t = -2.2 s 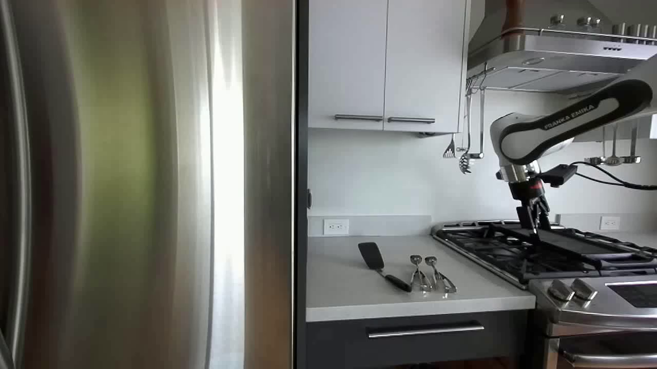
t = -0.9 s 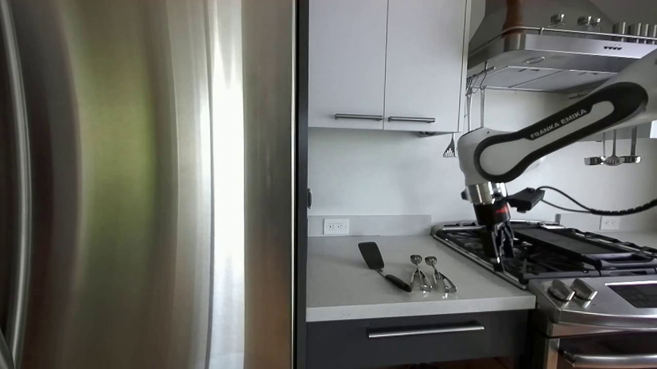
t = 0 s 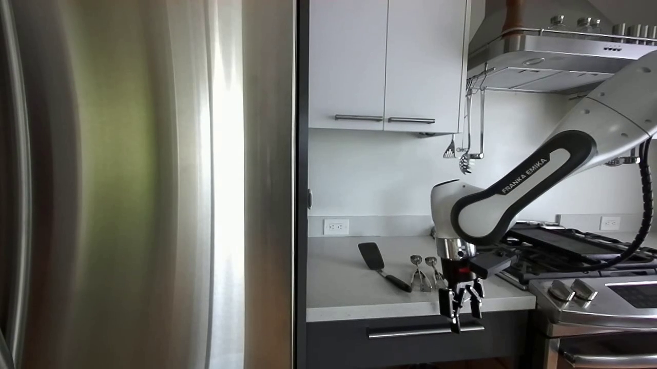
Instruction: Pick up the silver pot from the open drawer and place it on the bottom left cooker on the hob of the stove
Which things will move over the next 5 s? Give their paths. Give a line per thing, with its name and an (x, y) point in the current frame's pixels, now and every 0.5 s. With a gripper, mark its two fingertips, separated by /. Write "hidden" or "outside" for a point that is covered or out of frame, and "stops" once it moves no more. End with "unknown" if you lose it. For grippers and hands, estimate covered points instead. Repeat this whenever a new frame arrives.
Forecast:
gripper: (475, 317)/(456, 331) (473, 331)/(451, 350) (476, 340)/(452, 363) (484, 352)/outside (480, 344)/outside (483, 363)/outside (486, 362)/outside (484, 361)/outside outside outside outside

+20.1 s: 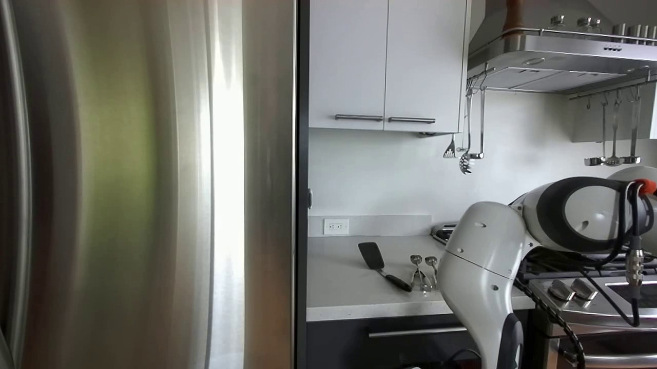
silver pot: hidden hidden hidden (462, 368) (470, 359) (478, 338) (482, 298) hidden hidden (518, 214) (526, 219)
gripper: outside outside outside outside outside (554, 366)/outside (557, 320)/(556, 324) (550, 258)/(550, 262) (546, 214)/(545, 217) (559, 212)/(558, 215) (572, 216)/(570, 218)

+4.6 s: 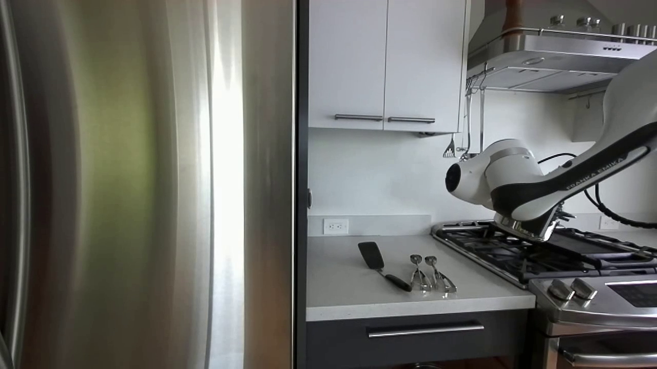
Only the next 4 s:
silver pot: (524, 215) (527, 220) (527, 230) (529, 237) stops
gripper: (565, 213)/(563, 216) (567, 217)/(566, 220) (552, 228)/(551, 230) (554, 236)/(554, 239) (549, 237)/(548, 240) (547, 241)/(546, 243) (547, 233)/(545, 244) (534, 226)/(528, 251) (508, 229)/(502, 255)

